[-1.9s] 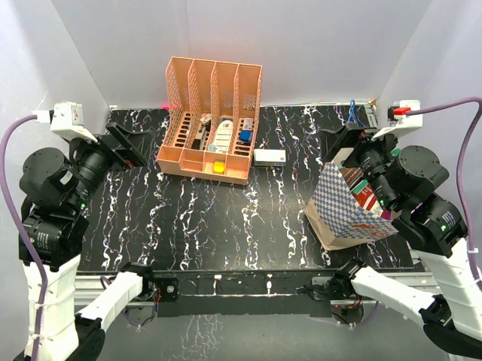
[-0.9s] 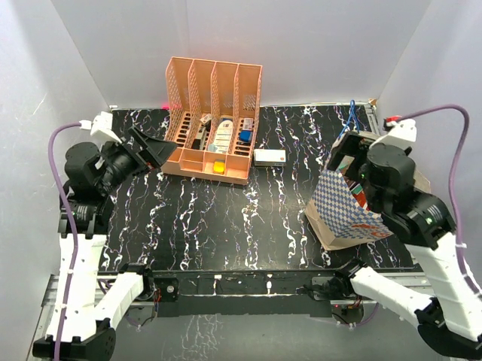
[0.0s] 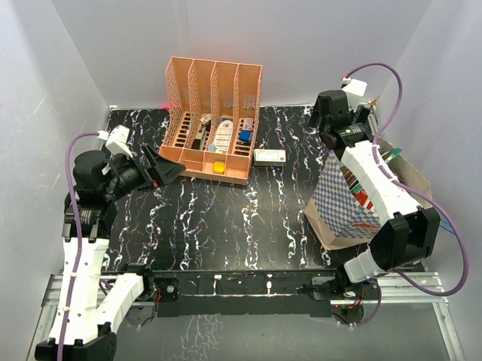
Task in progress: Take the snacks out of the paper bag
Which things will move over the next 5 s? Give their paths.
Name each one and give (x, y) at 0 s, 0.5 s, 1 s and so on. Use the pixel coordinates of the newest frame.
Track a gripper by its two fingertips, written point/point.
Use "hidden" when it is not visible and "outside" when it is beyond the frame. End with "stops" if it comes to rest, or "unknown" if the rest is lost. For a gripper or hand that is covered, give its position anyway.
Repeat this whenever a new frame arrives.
blue checkered paper bag: (361, 194) (361, 194) (361, 194) (356, 195) (332, 188) (330, 188) (330, 188) (330, 188) (318, 189) (304, 188) (292, 189)
brown sea salt chip bag: (352, 179) (352, 179) (352, 179) (339, 184) (312, 188) (315, 186) (315, 186) (315, 186) (305, 183) (288, 179) (273, 182)
green chip bag: (371, 179) (371, 179) (371, 179) (363, 179) hidden (339, 176) (339, 176) (339, 176) (329, 173) (311, 173) (296, 174)
red chip bag: (374, 196) (374, 196) (374, 196) hidden hidden hidden hidden hidden hidden (315, 173) (301, 174)
purple candy pouch: hidden hidden hidden hidden hidden hidden hidden hidden hidden (315, 189) (299, 189)
teal snack packet: hidden hidden hidden hidden hidden hidden hidden hidden (283, 187) (268, 187) (255, 188)
robot's left gripper: (166, 170)/(183, 165) (163, 170)/(182, 166) (162, 172)/(181, 167) (167, 169)/(184, 162) (181, 164)/(190, 155) (195, 165)/(201, 157) (261, 178)/(274, 174) (269, 166)/(269, 166) (256, 161)/(256, 161) (236, 155)/(236, 155) (226, 153)/(226, 153)
robot's right gripper: (322, 119)/(349, 129) (329, 113)/(351, 122) (313, 120)/(315, 121) (285, 144)/(286, 144) (248, 178)/(251, 176) (271, 161)/(296, 146) (310, 141)/(343, 138) (310, 155)/(341, 148) (305, 163)/(334, 160) (349, 149)/(379, 158) (365, 158)/(387, 173)

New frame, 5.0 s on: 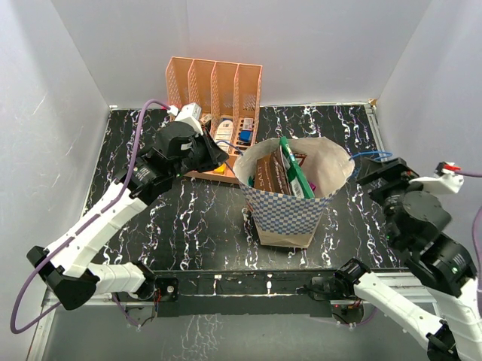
blue checkered paper bag: (291, 189) (291, 189) (289, 188) (286, 187) (283, 187) (283, 187) (283, 187) (282, 187) (282, 187) (283, 188) (288, 192)
brown sea salt chip bag: (273, 182) (273, 182) (271, 182) (268, 182) (266, 182) (268, 182) (269, 183) (271, 183) (272, 183) (274, 180) (268, 171)
green chip bag: (295, 174) (295, 174) (292, 174) (289, 174) (286, 174) (288, 174) (293, 174) (297, 175) (297, 176) (297, 176) (303, 175)
red chip bag: (300, 174) (300, 174) (298, 174) (296, 175) (295, 176) (296, 177) (298, 178) (300, 178) (300, 178) (303, 178) (309, 182)
robot's left gripper: (226, 153)/(226, 153) (226, 155)/(226, 155) (225, 157)/(225, 157) (213, 161)/(232, 156) (234, 149)/(251, 143) (259, 170)/(275, 169) (255, 172)/(276, 172) (265, 175)/(291, 176) (264, 173)/(286, 174) (281, 170)/(282, 170) (289, 143)/(289, 143)
robot's right gripper: (364, 158)/(386, 174) (341, 152)/(359, 165) (345, 143)/(357, 151) (340, 142)/(340, 142) (331, 146)/(331, 147) (328, 153)/(328, 153) (325, 152)/(325, 152) (323, 152)/(324, 152) (325, 152)/(325, 152) (334, 152)/(334, 152) (351, 159)/(352, 159)

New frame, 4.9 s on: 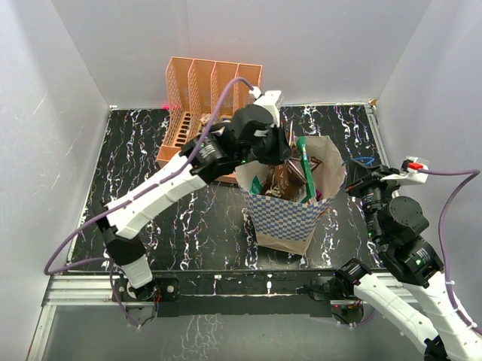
blue checkered paper bag: (288, 192) (288, 192) (288, 193) (288, 193) (288, 193) (289, 193) (290, 193) (292, 192) (294, 192) (299, 193) (304, 196)
brown sea salt chip bag: (283, 171) (212, 169) (161, 180) (202, 211) hidden hidden (193, 216) (199, 216) (205, 216) (205, 215) (203, 213)
green chip bag: (306, 174) (293, 177) (281, 179) (281, 179) (281, 179) (280, 179) (280, 179) (279, 178) (281, 179) (285, 180) (291, 182)
red chip bag: (310, 181) (305, 183) (301, 185) (301, 185) (301, 185) (301, 185) (301, 186) (298, 185) (300, 185) (305, 186) (311, 188)
purple candy pouch: (293, 196) (293, 196) (293, 196) (293, 196) (293, 196) (293, 196) (293, 196) (293, 196) (295, 196) (298, 197) (303, 197)
teal snack packet: (258, 190) (258, 190) (258, 190) (258, 190) (258, 190) (258, 190) (258, 190) (258, 190) (260, 191) (264, 192) (269, 194)
robot's left gripper: (292, 151)/(292, 151) (200, 95)/(200, 95) (175, 159)/(175, 159) (184, 199)/(184, 199) (136, 177)/(136, 177) (194, 199)/(194, 199) (205, 212)/(205, 212) (212, 210)/(237, 216) (204, 224)/(227, 221) (194, 238)/(212, 223) (181, 227)/(197, 209)
robot's right gripper: (351, 159)/(351, 159) (351, 159)/(352, 159) (345, 156)/(346, 156) (344, 156)/(345, 156) (344, 156)/(344, 156) (344, 156)/(344, 156) (346, 156)/(347, 157) (361, 159)/(361, 159) (373, 164)/(374, 164) (382, 168)/(383, 168) (381, 167)/(381, 168)

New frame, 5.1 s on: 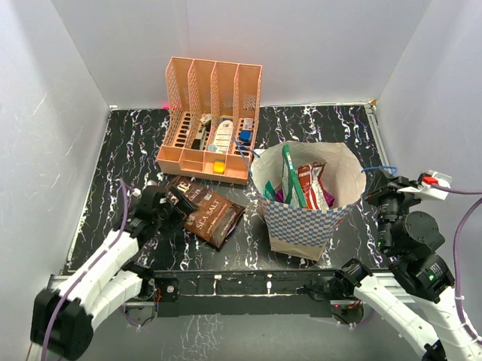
green chip bag: (292, 183) (294, 184) (294, 184) (292, 186) (290, 188) (227, 180) (162, 171) (193, 198) (183, 201) hidden (172, 206)
robot's left gripper: (180, 223)/(197, 207) (209, 171)/(224, 160) (278, 162)/(304, 163) (280, 170)/(295, 172) (287, 172)/(287, 172) (294, 142)/(294, 142) (165, 117)/(165, 117) (177, 171)/(177, 171) (180, 176)/(180, 176) (137, 165)/(137, 165) (188, 187)/(188, 187)
robot's right gripper: (379, 167)/(380, 167) (374, 166)/(374, 166) (372, 166)/(373, 166) (372, 166)/(372, 166) (371, 166)/(372, 166) (371, 166)/(371, 166) (369, 165)/(370, 166) (366, 164)/(367, 164) stops

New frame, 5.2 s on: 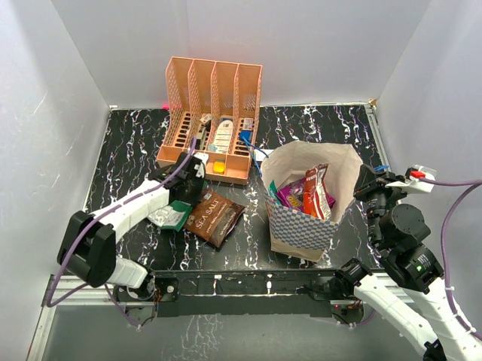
red chip bag: (316, 194) (316, 194) (316, 194) (316, 194) (317, 194) (318, 193) (322, 157) (267, 164) (204, 184) (209, 199) (215, 205)
robot's left gripper: (197, 199)/(198, 200) (206, 213)/(217, 213) (226, 161)/(235, 163) (298, 161)/(308, 166) (306, 184)/(316, 188) (319, 180)/(319, 180) (327, 151)/(327, 151) (226, 123)/(226, 123) (182, 166)/(182, 166) (212, 192)/(212, 192) (203, 183)/(203, 183)

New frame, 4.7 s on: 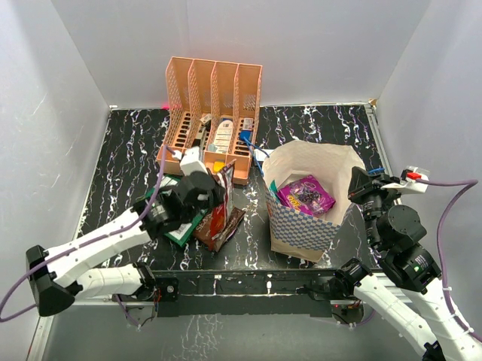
blue checkered paper bag: (308, 198) (308, 198) (308, 198) (308, 198) (307, 198) (295, 195) (285, 193) (294, 192) (302, 191) (307, 197) (304, 207)
red chip bag: (221, 202) (211, 207) (206, 210) (202, 213) (199, 213) stops
purple candy pouch: (305, 197) (305, 197) (305, 197) (305, 197) (305, 197) (297, 199) (292, 200) (298, 193) (305, 185) (307, 184) (302, 192)
teal snack packet: (274, 195) (274, 195) (274, 195) (274, 195) (274, 195) (269, 196) (267, 199) (276, 204) (285, 209) (296, 217) (302, 224)
robot's left gripper: (222, 187)/(222, 187) (194, 196)/(194, 196) (179, 206)/(179, 206) (173, 207)/(176, 205) (163, 186)/(181, 173) (171, 159)/(189, 149) (216, 140)/(226, 140) (244, 147)/(260, 150) (230, 145)/(249, 147) (219, 151)/(237, 154) (239, 176)/(251, 174)
robot's right gripper: (355, 166)/(355, 167) (355, 167)/(355, 167) (354, 166)/(354, 167) (354, 166)/(354, 167) (350, 167)/(351, 167) (295, 163)/(296, 163) (279, 182)/(280, 181) (334, 144)/(334, 144) (343, 123)/(344, 122) (311, 136)/(312, 136) (298, 166)/(298, 166)

